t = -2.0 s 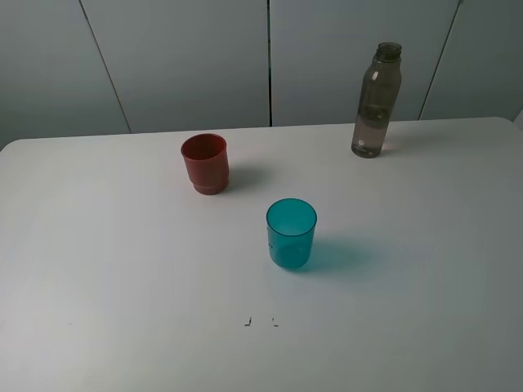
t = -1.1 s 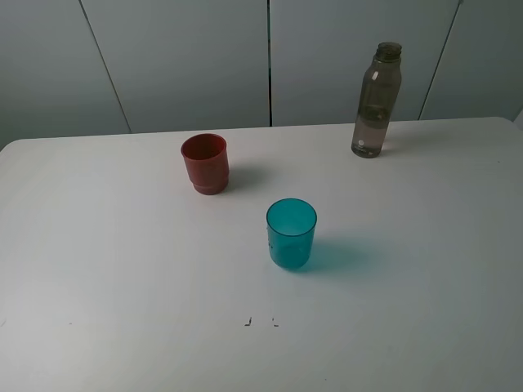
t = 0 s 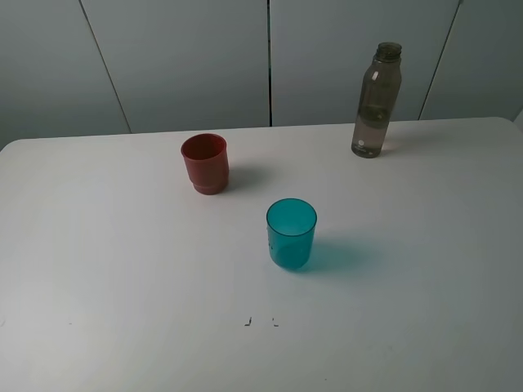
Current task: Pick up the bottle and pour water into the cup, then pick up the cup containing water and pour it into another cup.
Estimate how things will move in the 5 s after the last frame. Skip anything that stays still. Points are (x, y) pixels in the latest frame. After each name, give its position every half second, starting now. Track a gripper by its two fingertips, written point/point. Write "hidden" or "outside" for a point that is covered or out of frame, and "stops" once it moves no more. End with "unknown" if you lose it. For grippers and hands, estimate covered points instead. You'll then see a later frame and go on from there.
black robot gripper: outside outside outside outside outside (400, 144)/(417, 141) (363, 146)/(398, 144) (353, 134)/(393, 130) (362, 128)/(400, 124) (353, 137)/(392, 134) (346, 126)/(386, 124)

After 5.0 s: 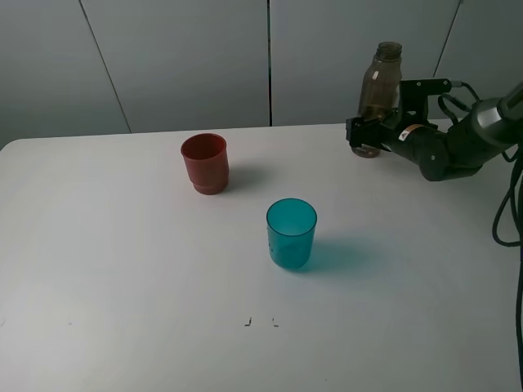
smoky transparent bottle: (377, 101) (377, 101) (377, 101) (377, 101) (377, 100) (377, 99) (379, 99) (366, 106) (350, 115) (347, 121) (347, 141)
black robot gripper: (346, 127)/(386, 125) (344, 119)/(384, 118) (343, 117)/(382, 116) (344, 122)/(379, 119) (343, 125)/(378, 121) (345, 127)/(381, 119) (347, 123)/(386, 111) (336, 133)/(374, 111) (322, 146)/(358, 113) (327, 147)/(361, 112) (330, 163)/(356, 120)

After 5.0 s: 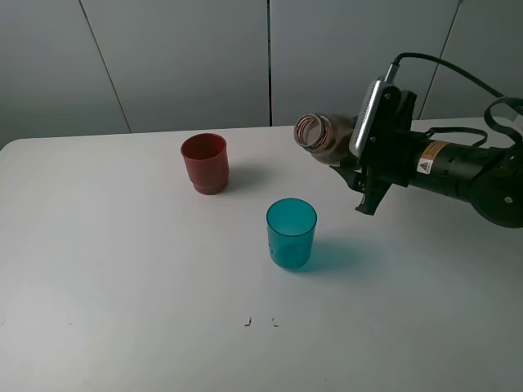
black robot gripper: (330, 164)/(355, 121) (338, 166)/(345, 121) (343, 165)/(345, 119) (347, 166)/(344, 119) (347, 167)/(342, 121) (348, 168)/(340, 123) (350, 167)/(338, 122) (351, 167)/(337, 122) (351, 167)/(337, 121) (351, 164)/(335, 118) (352, 159)/(334, 114)

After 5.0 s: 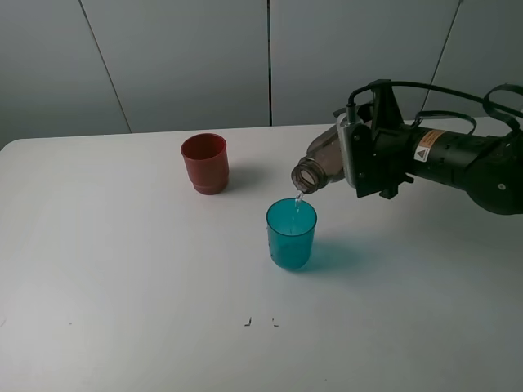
smoky transparent bottle: (347, 145) (346, 139) (346, 135) (345, 130) (345, 127) (345, 125) (345, 121) (345, 120) (342, 124) (338, 135) (343, 133)
black robot gripper: (352, 158)/(333, 114) (352, 153)/(332, 108) (352, 149)/(331, 104) (352, 143)/(330, 98) (352, 139)/(329, 95) (352, 137)/(328, 92) (353, 133)/(328, 88) (353, 131)/(327, 87) (350, 135)/(324, 90) (341, 148)/(321, 102) (335, 149)/(334, 109)

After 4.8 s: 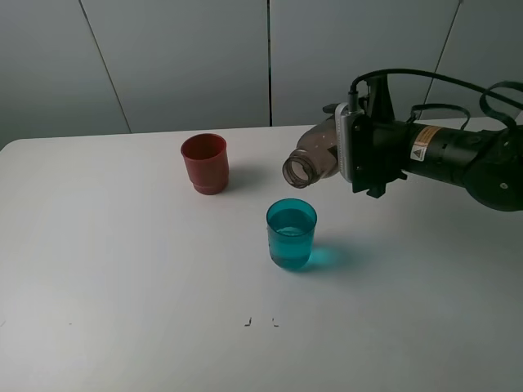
smoky transparent bottle: (337, 143) (350, 121) (362, 100) (367, 97) (371, 95) (366, 109) stops
black robot gripper: (337, 157)/(323, 109) (331, 140)/(346, 109) (325, 123)/(369, 109) (333, 117)/(373, 109) (340, 111)/(378, 109) (336, 122)/(373, 120) (329, 125)/(377, 118) (336, 141)/(385, 129) (346, 171)/(393, 147) (356, 202)/(401, 166) (362, 230)/(403, 183)

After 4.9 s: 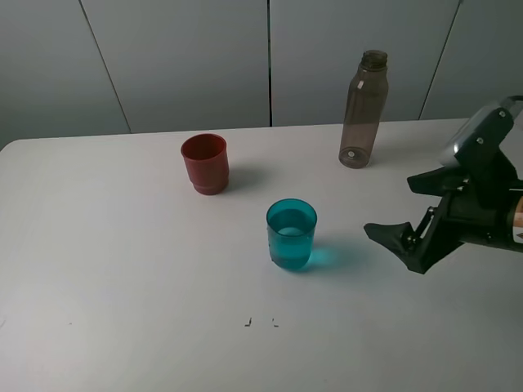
black robot gripper: (364, 228)/(408, 181) (346, 240)/(379, 190) (327, 252)/(350, 199) (309, 264)/(321, 208) (294, 268)/(307, 209) (285, 263)/(297, 205) (284, 258)/(292, 200) (283, 257)/(291, 199) (282, 256)/(289, 197) (280, 254)/(290, 197) (279, 249)/(290, 196)

